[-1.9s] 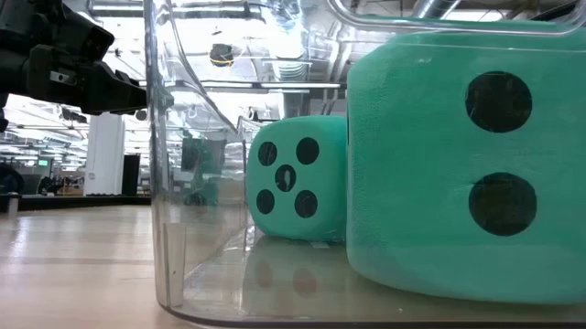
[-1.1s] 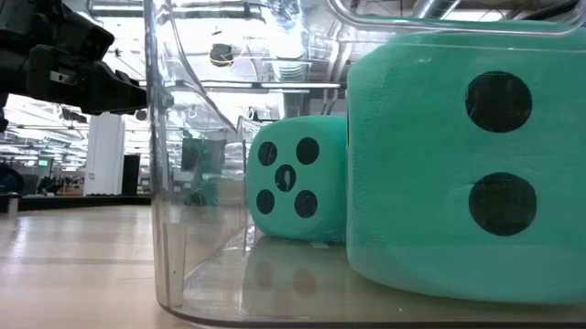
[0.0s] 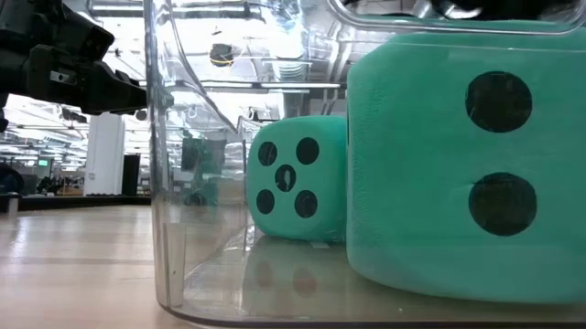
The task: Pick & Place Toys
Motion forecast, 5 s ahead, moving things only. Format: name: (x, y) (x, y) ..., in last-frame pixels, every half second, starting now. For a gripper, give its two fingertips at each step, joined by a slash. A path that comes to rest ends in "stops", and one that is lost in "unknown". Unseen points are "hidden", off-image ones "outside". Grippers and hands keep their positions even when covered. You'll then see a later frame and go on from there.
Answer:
robot's right gripper: (420, 144)/(429, 146) (346, 115)/(355, 119) (334, 127)/(342, 131) (320, 161)/(328, 164) (319, 158)/(327, 162) (317, 156)/(329, 163) (317, 156)/(329, 163) (361, 131)/(374, 137) (426, 141)/(442, 145) (434, 168)/(452, 174) (426, 202)/(445, 205)

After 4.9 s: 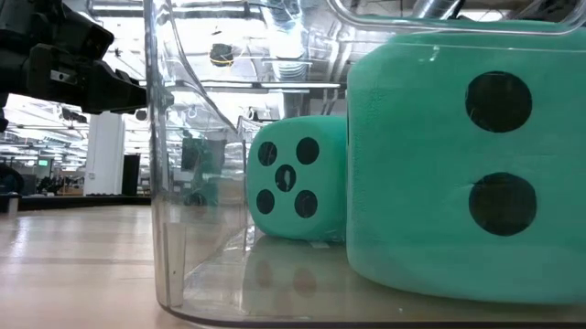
robot's right gripper: (428, 201)/(447, 205) (419, 192)/(438, 197) (427, 200)/(446, 204) (463, 198)/(483, 200) (450, 191)/(470, 195) (443, 191)/(470, 197) (448, 216)/(475, 217) (455, 216)/(468, 216) (447, 190)/(459, 193) (411, 134)/(423, 140) (353, 125)/(361, 129)

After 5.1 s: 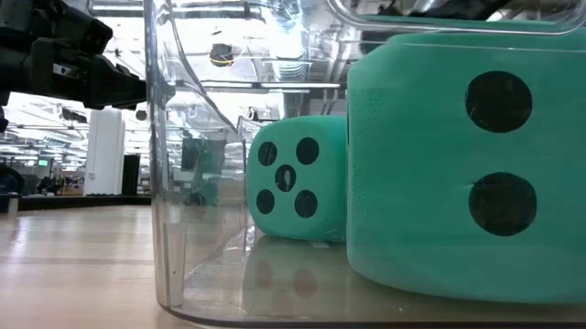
robot's right gripper: (342, 132)/(350, 137) (318, 174)/(325, 177) (336, 182)/(343, 185) (337, 184)/(348, 187) (345, 141)/(358, 144) (397, 134)/(410, 134) (443, 119)/(460, 115) (490, 157)/(491, 157) (468, 172)/(468, 172) (463, 181)/(463, 181) (471, 192)/(471, 192)

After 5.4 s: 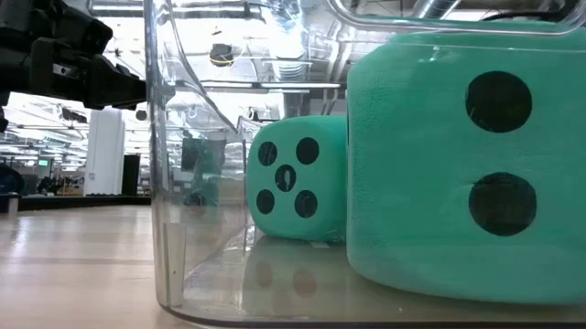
robot's right gripper: (468, 196)/(468, 196) (474, 200)/(474, 200) (499, 175)/(499, 175) (497, 146)/(508, 140) (489, 130)/(488, 133) (531, 171)/(497, 162) (525, 201)/(494, 189) (517, 207)/(488, 202) (513, 207)/(490, 205) (514, 206)/(496, 205) (509, 195)/(501, 195)

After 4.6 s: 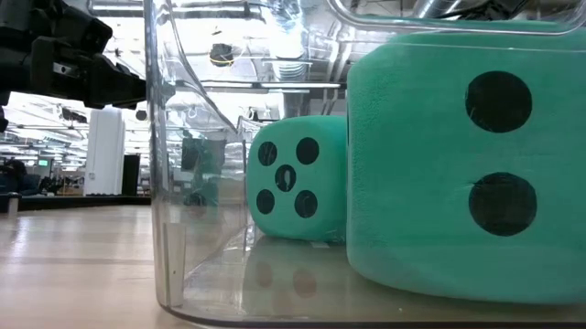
blue toy block: hidden hidden hidden hidden hidden hidden hidden hidden hidden (348, 94) (315, 109)
robot's right gripper: (514, 205)/(498, 204) (503, 191)/(497, 191) (489, 167)/(488, 167) (483, 168)/(495, 173) (492, 190)/(512, 189) (496, 219)/(510, 211) (509, 221)/(517, 216) (509, 212)/(518, 209) (429, 147)/(445, 157) (345, 101)/(358, 116) (304, 122)/(316, 134)

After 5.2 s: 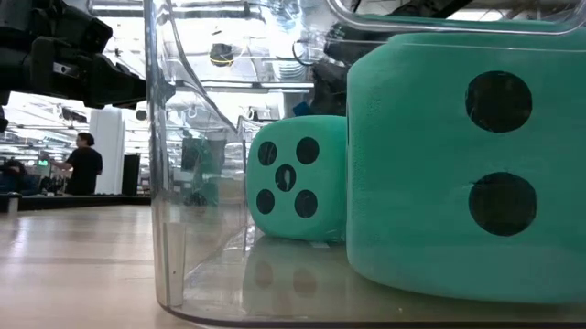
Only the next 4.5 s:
robot's right gripper: (304, 126)/(316, 137) (302, 142)/(314, 153) (300, 142)/(312, 152) (301, 141)/(317, 155) (325, 97)/(342, 118) (395, 82)/(418, 98) (492, 92)/(517, 92) (514, 159)/(540, 155) (543, 211)/(572, 207) (562, 235)/outside

